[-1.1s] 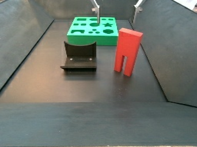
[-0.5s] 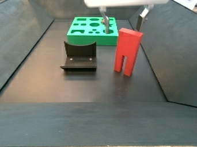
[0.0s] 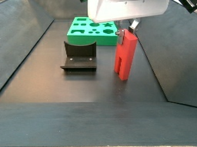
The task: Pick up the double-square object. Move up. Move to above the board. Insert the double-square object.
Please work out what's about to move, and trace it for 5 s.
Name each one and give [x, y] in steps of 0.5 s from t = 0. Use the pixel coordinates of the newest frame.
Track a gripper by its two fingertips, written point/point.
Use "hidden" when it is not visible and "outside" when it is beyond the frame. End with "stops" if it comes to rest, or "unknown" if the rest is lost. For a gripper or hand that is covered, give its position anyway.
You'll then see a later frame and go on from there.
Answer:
red double-square object: [125, 54] [127, 55] [127, 54] [127, 45] [128, 32] [122, 11] hidden hidden hidden hidden hidden
gripper: [117, 43]/[132, 40] [120, 43]/[131, 41] [121, 43]/[132, 41] [123, 31]/[134, 29] [122, 14]/[134, 14] outside outside outside outside outside outside

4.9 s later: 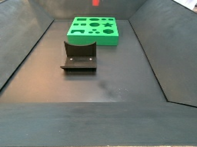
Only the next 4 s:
red double-square object: hidden hidden hidden hidden hidden hidden [79, 1] [77, 6] [76, 7]

